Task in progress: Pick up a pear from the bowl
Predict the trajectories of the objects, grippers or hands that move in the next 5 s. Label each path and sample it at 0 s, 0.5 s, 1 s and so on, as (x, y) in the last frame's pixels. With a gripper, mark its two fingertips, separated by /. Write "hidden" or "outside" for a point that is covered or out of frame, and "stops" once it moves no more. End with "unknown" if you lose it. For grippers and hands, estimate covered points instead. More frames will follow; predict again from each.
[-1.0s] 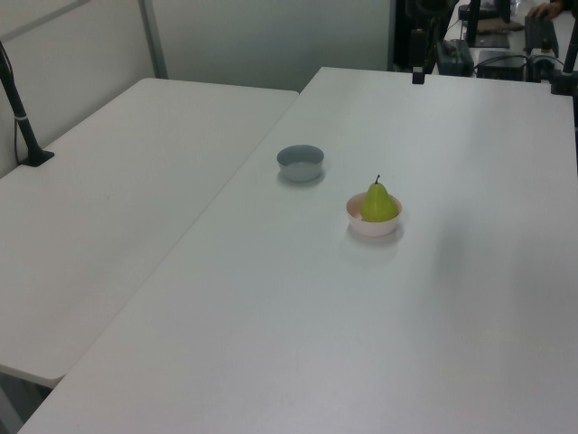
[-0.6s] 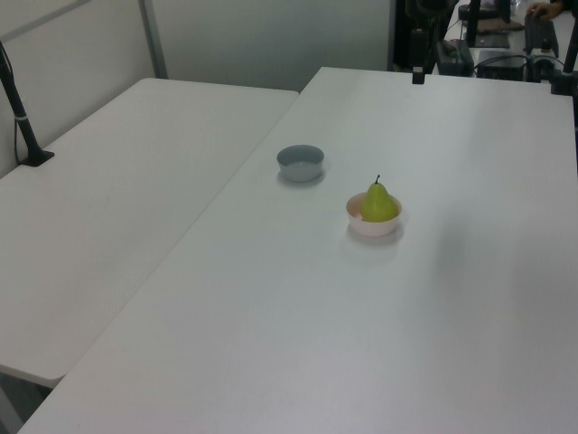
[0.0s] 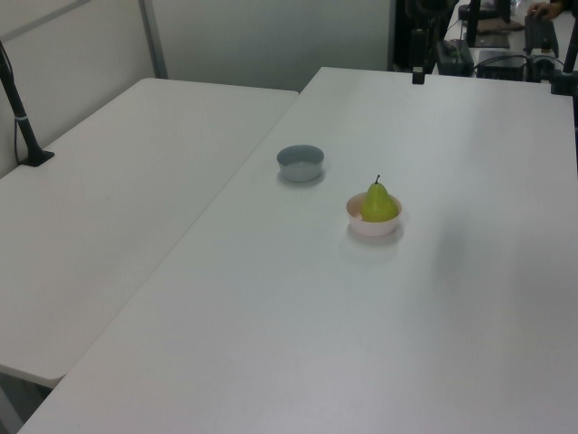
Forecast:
gripper: (428, 66)/(418, 84) (427, 69)/(418, 86) (426, 72)/(417, 90) (414, 82)/(405, 100) (393, 129)/(385, 149) (386, 169)/(380, 191) (380, 184)/(375, 206) (379, 194)/(376, 209) (378, 194)/(376, 208) (376, 186)/(374, 198) (376, 183)/(373, 195)

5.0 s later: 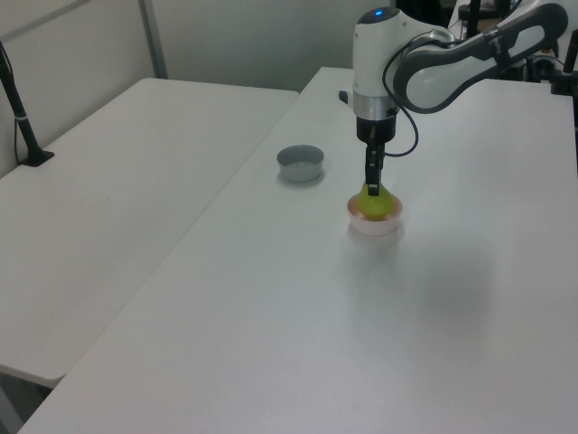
green pear: (376, 198) (373, 178) (386, 149) (392, 150) (390, 160) stops
gripper: (375, 183)/(373, 195) (374, 160)/(371, 172) (387, 134)/(383, 144) (395, 131)/(392, 141) (392, 146)/(388, 155) (392, 142)/(387, 157) (389, 124)/(383, 144) (402, 95)/(396, 115) (420, 83)/(408, 104) (423, 76)/(411, 96) unknown

